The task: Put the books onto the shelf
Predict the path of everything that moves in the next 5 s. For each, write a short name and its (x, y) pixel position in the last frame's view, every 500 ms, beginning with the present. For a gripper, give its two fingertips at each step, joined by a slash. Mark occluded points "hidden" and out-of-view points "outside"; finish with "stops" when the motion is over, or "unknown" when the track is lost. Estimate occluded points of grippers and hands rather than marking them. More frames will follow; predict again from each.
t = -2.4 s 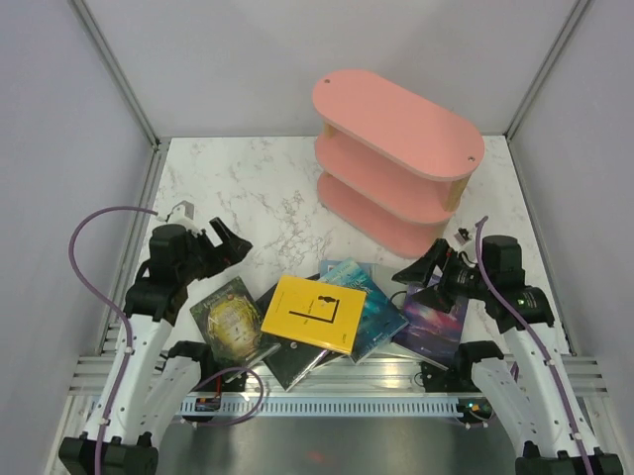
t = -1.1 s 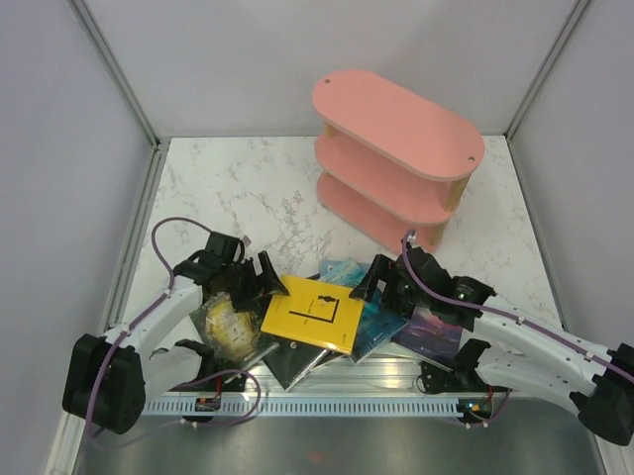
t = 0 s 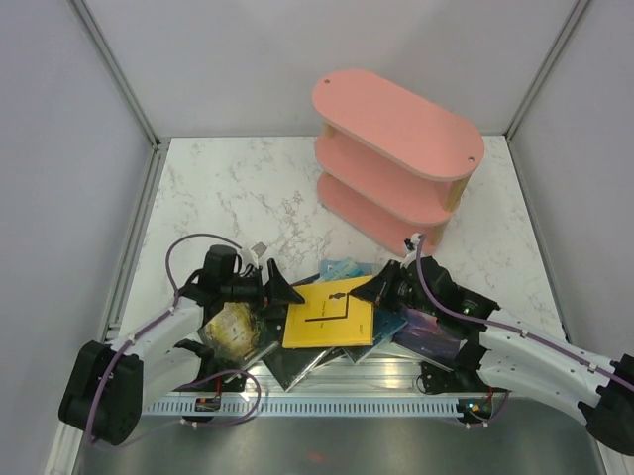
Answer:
yellow book: (329, 314) (334, 324) (328, 315) (331, 304) (333, 298) (334, 292) (335, 287) (334, 288) (336, 261) (359, 227) (375, 212)
robot's left gripper: (290, 312)/(303, 299) (290, 258)/(304, 264) (307, 288)/(307, 297) (312, 304)/(311, 310) (317, 288)/(319, 294) (319, 281)/(321, 289) (318, 283)/(318, 285) (317, 288)/(316, 289) (327, 257)/(328, 257) (355, 207)/(356, 206) (384, 183)/(386, 182)
robot's right gripper: (353, 294)/(354, 295) (353, 300)/(355, 300) (339, 282)/(340, 282) (342, 263)/(344, 263) (347, 247)/(350, 246) (348, 241)/(350, 241) (344, 247)/(347, 246) (343, 246)/(345, 246) (368, 203)/(398, 203) (411, 203)/(441, 206) (417, 209)/(447, 212)

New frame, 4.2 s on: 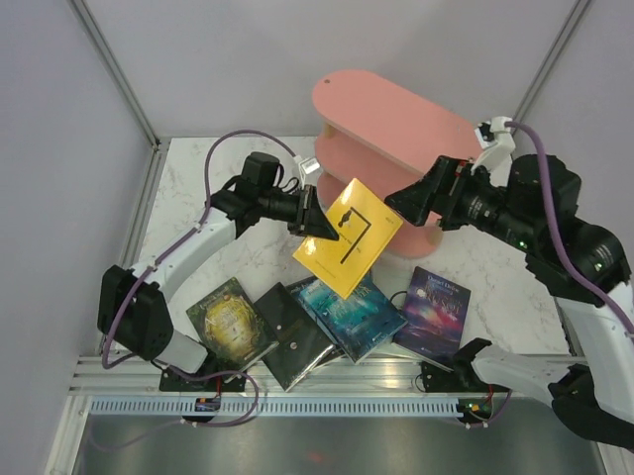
yellow book: (348, 237) (364, 222) (381, 207) (394, 194) (390, 194) (390, 194) (391, 193) (393, 192) stops
robot's left gripper: (337, 238)/(338, 237) (364, 195)/(365, 194) (387, 184)/(388, 183) (382, 196)/(400, 183) (296, 167)/(325, 154) (314, 230)/(319, 230) (334, 243)/(334, 243) (350, 224)/(350, 224) (346, 203)/(346, 203) (287, 237)/(316, 231) (290, 301)/(316, 294)
robot's right gripper: (389, 197)/(419, 198) (413, 205)/(444, 208) (417, 210)/(448, 213) (417, 214)/(448, 216) (411, 219)/(442, 221) (407, 222)/(439, 224) (402, 222)/(435, 224) (403, 225)/(436, 226) (400, 224)/(434, 223) (383, 272)/(413, 271) (374, 292)/(402, 297)

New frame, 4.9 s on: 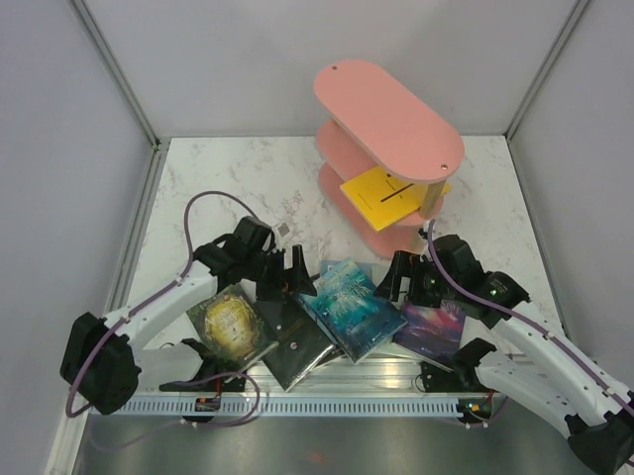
teal ocean-cover book: (353, 310) (353, 310) (354, 310) (355, 311) (355, 292) (366, 204) (394, 97) (401, 106) (408, 116) (407, 126) (399, 133)
black glossy book: (286, 335) (282, 337) (278, 339) stops
robot's left gripper: (288, 299)/(315, 292) (307, 326)/(330, 315) (326, 327)/(341, 312) (333, 323)/(344, 308) (317, 305)/(330, 296) (297, 304)/(312, 295) (297, 299)/(313, 290) (298, 298)/(314, 291) (293, 301)/(309, 297) (289, 298)/(305, 294) (284, 289)/(302, 285)
robot's right gripper: (375, 293)/(404, 298) (369, 301)/(395, 308) (368, 314)/(379, 321) (371, 326)/(374, 329) (371, 302)/(374, 305) (367, 180)/(371, 184) (449, 113)/(454, 122) (466, 125)/(471, 135) (436, 132)/(438, 142) (408, 138)/(414, 157) (408, 137)/(424, 171)

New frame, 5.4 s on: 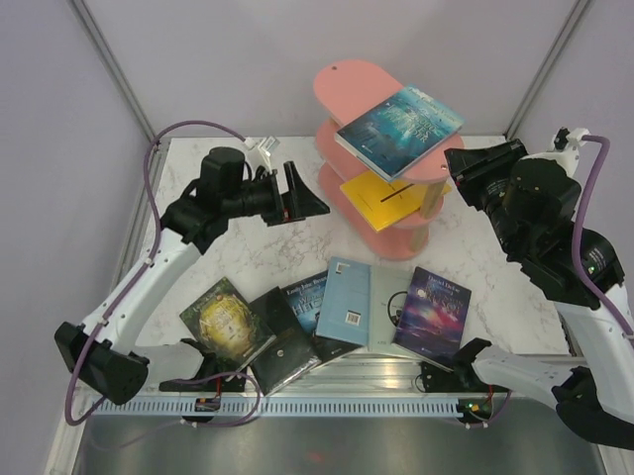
light blue book: (344, 301) (344, 301) (344, 301) (344, 301) (344, 301) (342, 294) (339, 285) (335, 280) (319, 256) (322, 269) (319, 278)
purple galaxy-cover book: (432, 317) (432, 317) (432, 317) (432, 317) (432, 317) (425, 314) (416, 309) (419, 309) stops
pale grey-green book: (396, 312) (396, 312) (396, 312) (396, 312) (396, 312) (391, 308) (385, 302) stops
robot's left gripper: (305, 217)/(327, 210) (336, 166)/(358, 156) (335, 161)/(357, 151) (287, 237)/(309, 228) (304, 316)/(325, 311) (323, 315)/(340, 307) (338, 322)/(343, 317) (332, 315)/(333, 314) (311, 297)/(312, 297) (303, 316)/(303, 316) (298, 325)/(298, 325)
robot's right gripper: (450, 150)/(455, 158) (475, 164)/(480, 172) (481, 167)/(489, 175) (432, 216)/(462, 236) (414, 295)/(444, 315) (401, 314)/(427, 335) (389, 305)/(409, 326) (396, 312)/(420, 333) (383, 296)/(404, 314) (366, 276)/(382, 292) (350, 267)/(360, 279)

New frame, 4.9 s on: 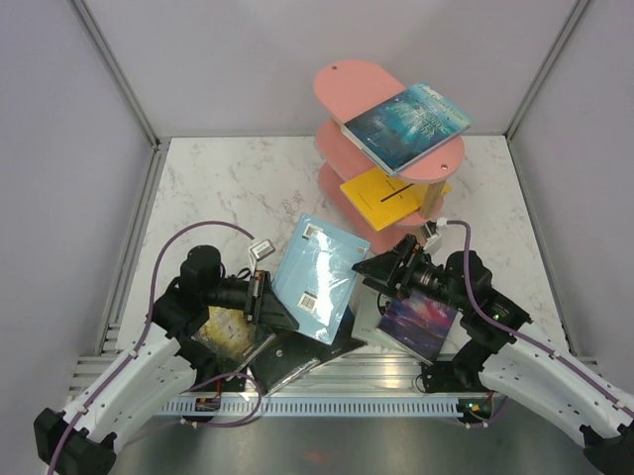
light blue book: (318, 278) (327, 278) (337, 278) (332, 261) (327, 254) (326, 240) (325, 230) (316, 227) (308, 223) (316, 228) (325, 224)
robot's left gripper: (298, 324)/(299, 324) (295, 332)/(295, 331) (298, 302)/(302, 301) (278, 282)/(283, 274) (279, 274)/(285, 262) (283, 274)/(292, 257) (280, 273)/(290, 254) (276, 251)/(281, 235) (284, 228)/(284, 224) (291, 222)/(291, 220) (302, 222)/(303, 220)
robot's right gripper: (353, 267)/(363, 280) (333, 268)/(336, 271) (351, 263)/(352, 264) (354, 242)/(355, 245) (342, 240)/(344, 242) (343, 236)/(345, 238) (345, 216)/(347, 219) (337, 214)/(338, 216) (331, 214)/(331, 217) (340, 213)/(349, 239) (441, 232)/(437, 254)

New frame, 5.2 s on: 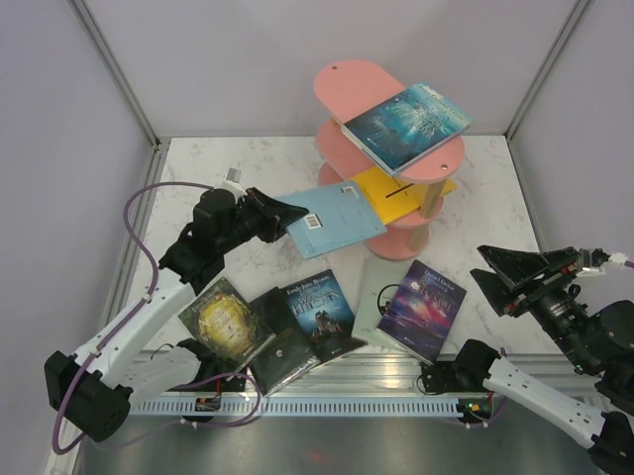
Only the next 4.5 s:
light blue book: (329, 219) (341, 205) (353, 191) (371, 183) (393, 180) (398, 183) stops
robot's left gripper: (305, 212)/(306, 209) (301, 200)/(302, 198) (321, 184)/(322, 182) (354, 172)/(355, 170) (372, 176)/(373, 174) (376, 195)/(386, 178) (309, 188)/(333, 168) (255, 259)/(282, 243) (244, 295)/(272, 278) (245, 302)/(273, 286)
robot's right gripper: (478, 245)/(472, 267) (504, 253)/(497, 276) (513, 256)/(505, 279) (516, 258)/(507, 281) (522, 262)/(512, 285) (517, 262)/(509, 285) (504, 263)/(499, 287) (353, 274)/(382, 281) (300, 327)/(327, 324) (274, 353)/(297, 350)

